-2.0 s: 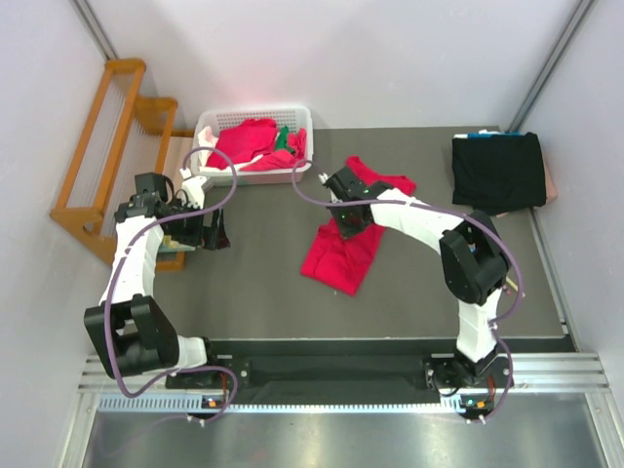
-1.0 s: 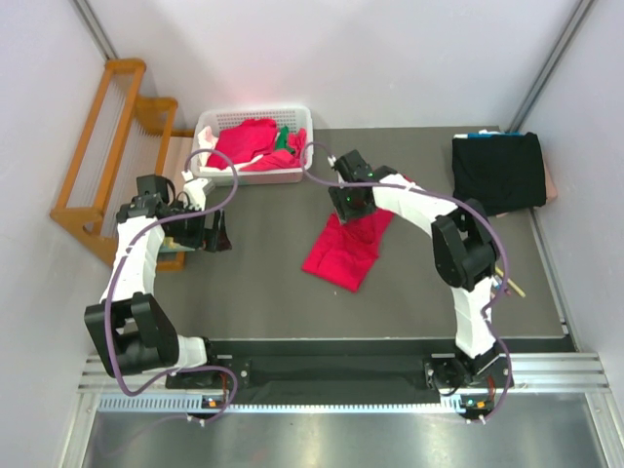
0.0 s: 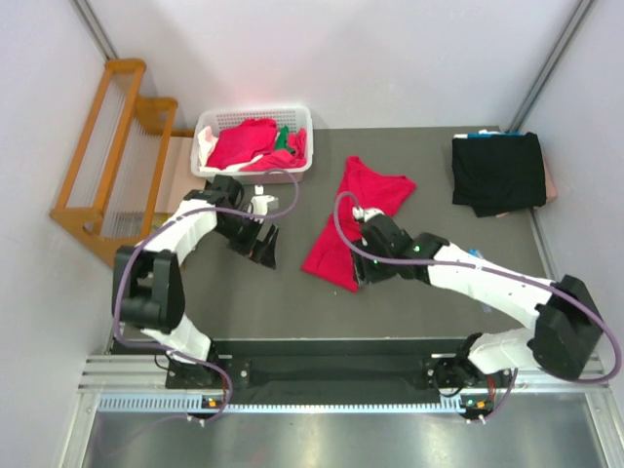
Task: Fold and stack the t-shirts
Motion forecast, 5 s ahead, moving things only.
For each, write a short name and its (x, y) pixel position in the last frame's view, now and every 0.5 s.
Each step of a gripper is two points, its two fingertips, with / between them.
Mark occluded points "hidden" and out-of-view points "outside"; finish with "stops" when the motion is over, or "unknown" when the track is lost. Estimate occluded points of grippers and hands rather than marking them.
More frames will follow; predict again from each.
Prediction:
red t-shirt: (357, 223) (357, 223) (357, 223) (357, 223) (357, 223) (357, 223) (357, 224) (355, 226) (352, 232) (343, 246) (340, 250)
robot's left gripper: (256, 257)/(275, 268) (290, 260)/(307, 273) (297, 260)/(315, 272) (306, 263)/(318, 271) (306, 265)/(317, 272) (306, 270)/(306, 270) (304, 269)/(304, 269) (300, 266)/(300, 266) (296, 270)/(296, 270) (289, 278)/(289, 278) (285, 268)/(285, 268)
robot's right gripper: (354, 277)/(367, 273) (351, 298)/(361, 296) (345, 291)/(355, 290) (346, 290)/(355, 288) (347, 289)/(354, 287) (349, 290)/(355, 289) (353, 290)/(353, 290) (360, 291)/(360, 291) (364, 296)/(364, 296) (358, 315)/(358, 315) (358, 303)/(358, 303)

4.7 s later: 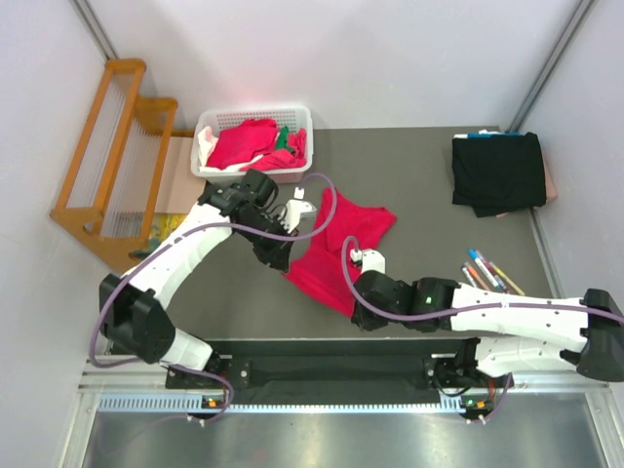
red t-shirt: (340, 252) (340, 250) (339, 248) (338, 246) (338, 242) stops
robot's left gripper: (288, 270)/(288, 270) (286, 267)/(286, 267) (303, 236)/(303, 236) (319, 221)/(319, 221) (319, 216)/(319, 216) (318, 210)/(319, 210) (304, 196)/(323, 210) (259, 169)/(284, 181) (229, 208)/(255, 215) stops
robot's right gripper: (353, 318)/(353, 318) (362, 297)/(362, 297) (372, 269)/(372, 269) (371, 260)/(371, 260) (379, 241)/(379, 241) (375, 231)/(375, 231) (376, 230)/(384, 229) (368, 211)/(390, 211) (315, 232)/(322, 241) (316, 248)/(327, 258) (307, 246)/(317, 255)

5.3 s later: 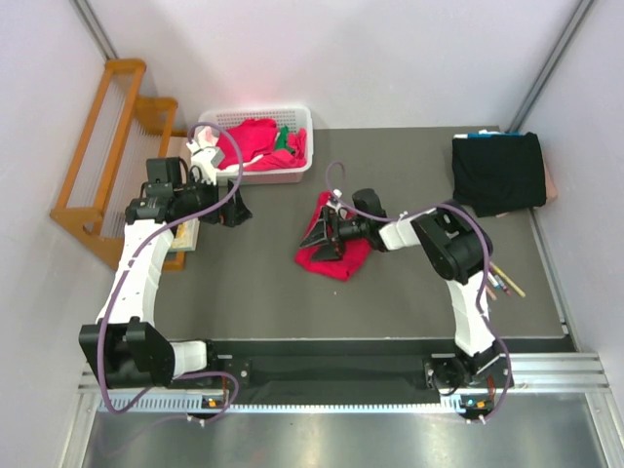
robot's right gripper: (301, 246)/(310, 258) (299, 208)/(303, 223) (309, 200)/(313, 215) (318, 200)/(325, 211) (307, 249)/(316, 260) (309, 256)/(319, 267) (303, 235)/(312, 247) (295, 229)/(303, 243) (301, 223)/(314, 232) (366, 219)/(383, 233) (374, 218)/(390, 233)

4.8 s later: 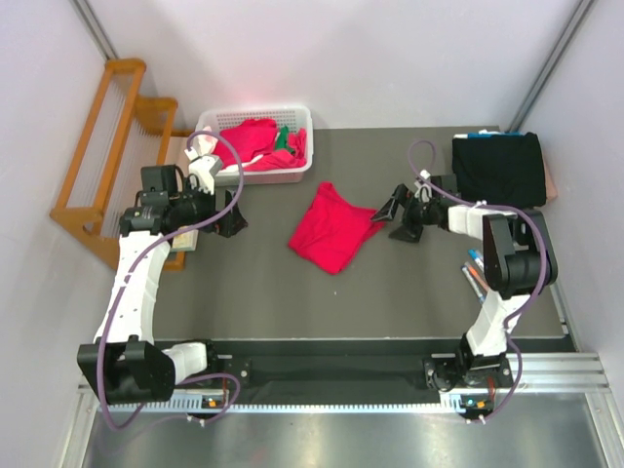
red t-shirt: (333, 229) (333, 229) (326, 231) (316, 235) (328, 210) (370, 151) (444, 135) (489, 114) (496, 150) (498, 165) (501, 176)
robot's right gripper: (373, 219)/(390, 234) (367, 208)/(378, 223) (348, 223)/(359, 235) (342, 236)/(346, 240) (343, 232)/(343, 232) (385, 127)/(385, 127) (456, 115)/(456, 115) (510, 85)/(510, 85) (511, 136)/(511, 136) (519, 129)/(519, 129) (512, 170)/(511, 198)

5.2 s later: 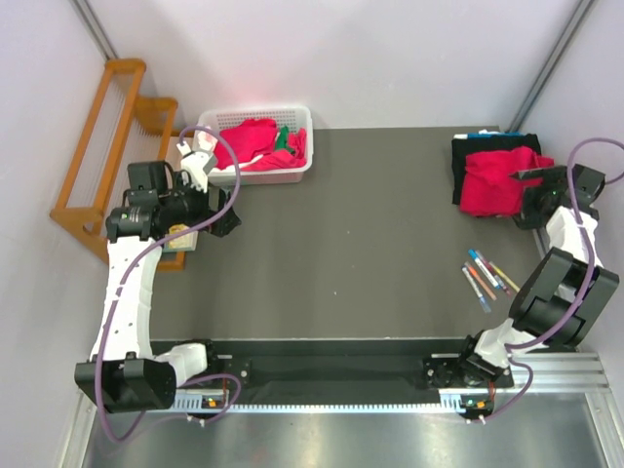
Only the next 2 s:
red t-shirt: (502, 181) (500, 183) (497, 198) (496, 193) (492, 191)
robot's left gripper: (211, 209)/(240, 221) (210, 203)/(239, 215) (207, 189)/(236, 200) (208, 191)/(237, 200) (213, 205)/(242, 211)
robot's right gripper: (512, 177)/(512, 210) (542, 136)/(545, 172) (496, 152)/(500, 183) (482, 153)/(485, 180) (430, 118)/(443, 134)

